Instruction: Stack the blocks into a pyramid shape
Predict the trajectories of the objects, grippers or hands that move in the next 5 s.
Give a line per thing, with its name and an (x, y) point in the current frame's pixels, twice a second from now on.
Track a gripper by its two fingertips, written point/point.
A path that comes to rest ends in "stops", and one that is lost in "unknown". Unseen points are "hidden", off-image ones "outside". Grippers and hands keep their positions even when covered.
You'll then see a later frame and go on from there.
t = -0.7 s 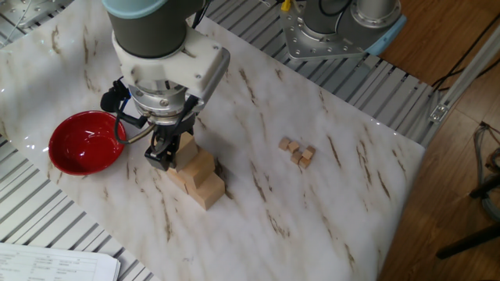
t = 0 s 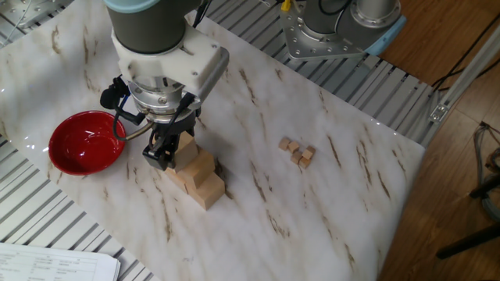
gripper: (181, 150)/(181, 151) (182, 150)/(181, 150) (180, 153)/(180, 154) (181, 149)/(180, 150) (183, 146)/(183, 147) (184, 145)/(183, 146) (187, 141)/(182, 149) (193, 135)/(180, 153) (194, 126)/(174, 158) (190, 123)/(168, 159) (189, 120)/(167, 156)

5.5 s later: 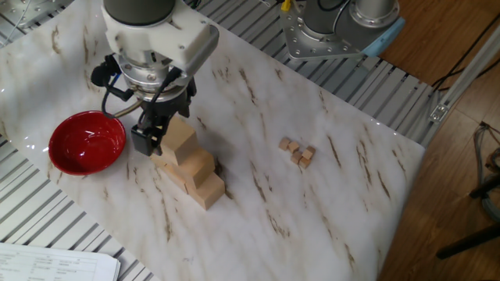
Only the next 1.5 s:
gripper: (185, 115)/(160, 150) (179, 115)/(150, 150) (180, 123)/(147, 157) (178, 156)/(151, 174)

